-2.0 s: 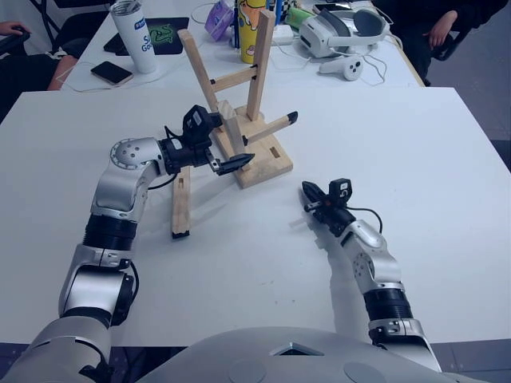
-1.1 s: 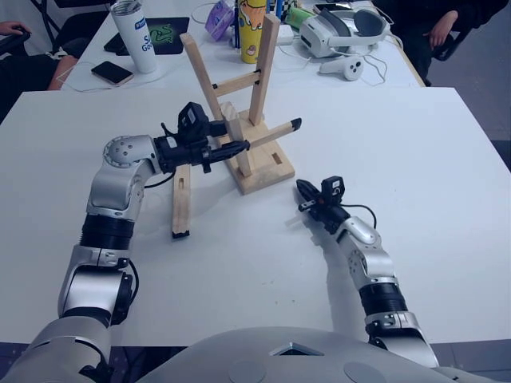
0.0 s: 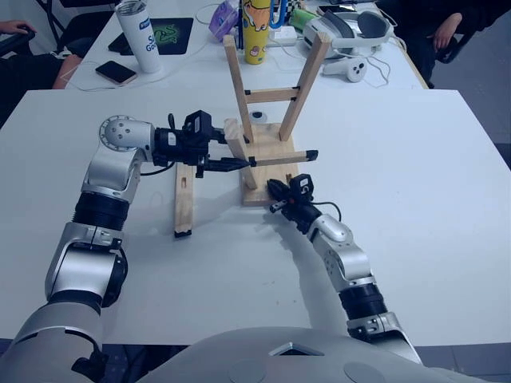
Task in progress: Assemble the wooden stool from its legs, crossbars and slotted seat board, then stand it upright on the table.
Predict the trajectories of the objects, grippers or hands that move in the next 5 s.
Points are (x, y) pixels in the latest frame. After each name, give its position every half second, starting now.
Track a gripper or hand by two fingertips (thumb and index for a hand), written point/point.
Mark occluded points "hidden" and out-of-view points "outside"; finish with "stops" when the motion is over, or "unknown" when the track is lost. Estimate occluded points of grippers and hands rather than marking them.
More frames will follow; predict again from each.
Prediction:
wooden leg with slot: (182, 192) (182, 192) (185, 192) (186, 192) (184, 192) (183, 192) (183, 192) (185, 192) (187, 191) (171, 140) (124, 12)
left gripper: (244, 138)/(250, 164) (241, 106)/(247, 141) (270, 91)/(277, 108) (278, 82)/(286, 84) (197, 95)/(208, 96) (155, 132)/(169, 131) (166, 179)/(188, 177) (170, 186)/(199, 185) (173, 190)/(197, 190) (177, 192)/(196, 194) outside
right gripper: (267, 182)/(270, 180) (263, 176)/(278, 170) (267, 176)/(285, 170) (275, 176)/(299, 170) (303, 175)/(335, 170) (322, 175)/(358, 170) (313, 178)/(349, 169) (300, 181)/(334, 172) (308, 180)/(343, 175) (326, 166)/(362, 167) (363, 137)/(402, 142)

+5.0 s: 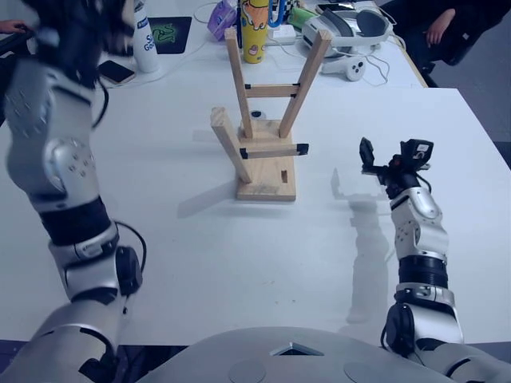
wooden leg with slot: (124, 12) (268, 76) (330, 170) (325, 187) (337, 185) (368, 174) (378, 165) (354, 158) (331, 152) (324, 148) (318, 145)
left gripper: outside (247, 69)/(267, 78) (293, 178)/(309, 198) (292, 192)/(307, 212) (288, 191)/(302, 214) (280, 185)/(294, 211) (271, 182)/(284, 209) (261, 184)/(271, 209) (252, 187)/(258, 208) stops
right gripper: (363, 137)/(402, 142) (371, 115)/(403, 105) (356, 151)/(361, 136) (350, 166)/(338, 155) (357, 167)/(350, 158) (386, 158)/(384, 149) (393, 152)/(393, 141) (365, 150)/(367, 136) (337, 148)/(340, 131) (328, 147)/(330, 128) (319, 145)/(319, 125)
person's right hand on the left: outside outside outside outside outside outside outside outside (53, 29)/(64, 32) (71, 29)/(83, 32) (89, 30)/(101, 32)
person's hand on the right: (426, 33)/(430, 46) (430, 36)/(435, 49) (437, 39)/(443, 52) (435, 38)/(440, 52) (435, 38)/(440, 52) (434, 38)/(439, 52) (433, 37)/(439, 52) stops

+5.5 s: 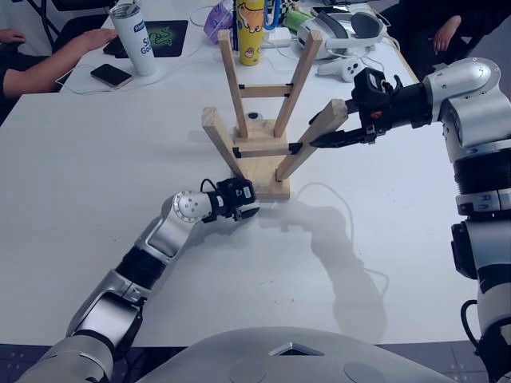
wooden stool with slotted seat: (258, 131) (251, 128) (246, 130) (253, 130) (255, 130) (255, 128) (254, 125) (252, 124) (251, 124) (234, 121) (217, 119)
wooden leg with slot: (311, 141) (295, 141) (286, 144) (292, 146) (295, 145) (295, 143) (295, 139) (294, 137) (292, 137) (253, 138) (208, 141)
black computer mouse: (116, 45) (115, 46) (116, 51) (125, 50) (125, 49) (122, 49) (124, 46) (136, 40) (155, 33) (165, 30) (167, 30)
left gripper: (252, 187)/(260, 207) (252, 185)/(261, 206) (248, 186)/(257, 207) (253, 185)/(263, 205) (255, 182)/(266, 202) (255, 179)/(268, 198) (251, 172)/(267, 191) (226, 149)/(244, 167) (183, 113)/(191, 118) (164, 129)/(168, 129) (167, 156)/(171, 157)
right gripper: (310, 144)/(309, 122) (290, 141)/(292, 121) (278, 142)/(283, 122) (281, 168)/(287, 146) outside outside (346, 39)/(355, 36) (370, 92)/(374, 91) (338, 96)/(342, 94) (299, 112)/(303, 110) (248, 128)/(251, 125)
person's left hand on the left: (19, 41)/(26, 40) outside outside outside outside outside (150, 13)/(159, 15) (151, 13)/(159, 16) (148, 11)/(156, 12) stops
person's right hand on the left: (107, 30)/(120, 33) (106, 30)/(118, 33) (107, 34)/(119, 37) (117, 33)/(129, 37) (117, 32)/(128, 36) (112, 28)/(122, 33) (113, 26)/(123, 31) (130, 28)/(143, 34) (150, 21)/(162, 30) (143, 20)/(155, 27) (126, 22)/(138, 25)
person's hand on the right: (430, 40)/(436, 53) (428, 39)/(434, 53) (425, 43)/(430, 57) (433, 48)/(438, 63) outside outside (439, 41)/(446, 55) (434, 37)/(444, 52) (419, 33)/(426, 47) (412, 31)/(416, 45) (411, 31)/(413, 43)

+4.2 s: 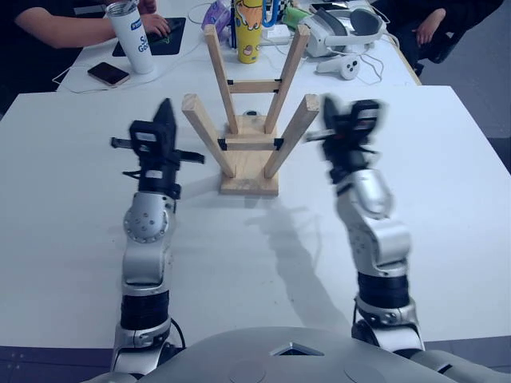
wooden stool with slotted seat: (250, 124) (223, 119) (216, 120) (226, 128) (241, 133) (242, 134) (248, 137) (253, 153) (255, 157) (256, 157) (256, 148)
wooden leg with slot: (291, 136) (228, 138) (201, 144) (187, 151) (197, 156) (198, 156) (200, 159) (199, 174) (199, 178) (201, 178) (199, 148)
left gripper: (166, 99)/(169, 99) (163, 149)/(167, 149) (172, 153)/(175, 154) (172, 145)/(175, 147) (175, 159)/(179, 160) (159, 172)/(162, 173) (187, 176)/(191, 178) (196, 190)/(199, 192) (185, 202)/(189, 203) (195, 201)/(198, 203) (195, 191)/(198, 193)
right gripper: (325, 97)/(329, 96) (282, 122)/(285, 120) (222, 130)/(225, 126) (196, 145)/(198, 141) (250, 194)/(252, 191) (303, 181)/(305, 178) (303, 181)/(305, 178) (304, 199)/(306, 195) (313, 206)/(315, 203) (309, 203)/(312, 201) (313, 196)/(315, 194)
person's right hand on the left: (158, 18)/(170, 28) (133, 22)/(145, 26) (125, 22)/(137, 25) (126, 21)/(138, 24) (125, 21)/(137, 25) (123, 22)/(135, 25) (127, 24)/(139, 27) stops
person's hand on the right: (414, 31)/(419, 45) (412, 31)/(415, 45) (411, 30)/(413, 42) stops

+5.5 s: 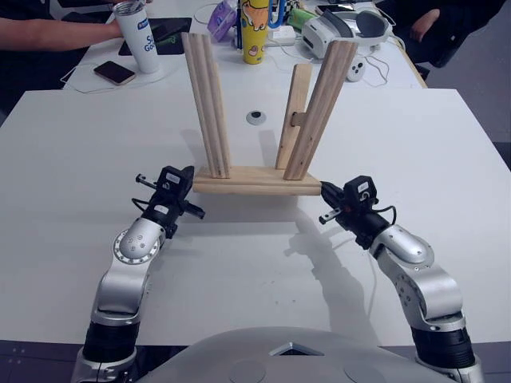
wooden stool with slotted seat: (259, 132) (254, 144) (251, 152) (250, 152) (250, 152) (250, 152) (251, 153) (257, 148) (263, 131) stops
wooden leg with slot: (208, 106) (204, 116) (201, 122) (201, 122) (200, 122) (200, 122) (206, 118) (207, 129) (213, 125) (219, 122) (221, 121)
left gripper: (191, 166)/(194, 168) (187, 169)/(191, 172) (184, 173)/(190, 181) (184, 178)/(192, 198) (184, 184)/(195, 215) (194, 179)/(203, 210) (196, 182)/(203, 199) (181, 155)/(189, 161) (186, 123)/(192, 115) (153, 153)/(158, 148) (161, 228)/(162, 236)
right gripper: (319, 184)/(321, 181) (318, 183)/(321, 180) (318, 185)/(322, 179) (317, 190)/(323, 177) (317, 195)/(325, 175) (301, 195)/(312, 173) (298, 197)/(306, 181) (330, 155)/(337, 151) (338, 107)/(344, 121) (360, 155)/(365, 161) (344, 231)/(345, 225)

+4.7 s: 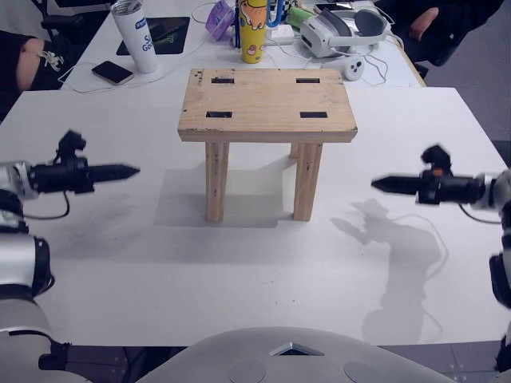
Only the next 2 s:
wooden stool with slotted seat: (265, 134) (265, 134) (271, 113) (271, 74) (270, 64)
wooden leg with slot: (221, 121) (221, 121) (226, 106) (237, 64) (239, 56)
left gripper: (136, 171)/(140, 169) (177, 266)/(177, 280) (238, 200)/(240, 203) (228, 144)/(230, 146) (217, 124)/(220, 127)
right gripper: (371, 184)/(375, 184) (327, 263)/(325, 253) (290, 196)/(291, 194) (292, 153)/(294, 150) (291, 141)/(294, 139)

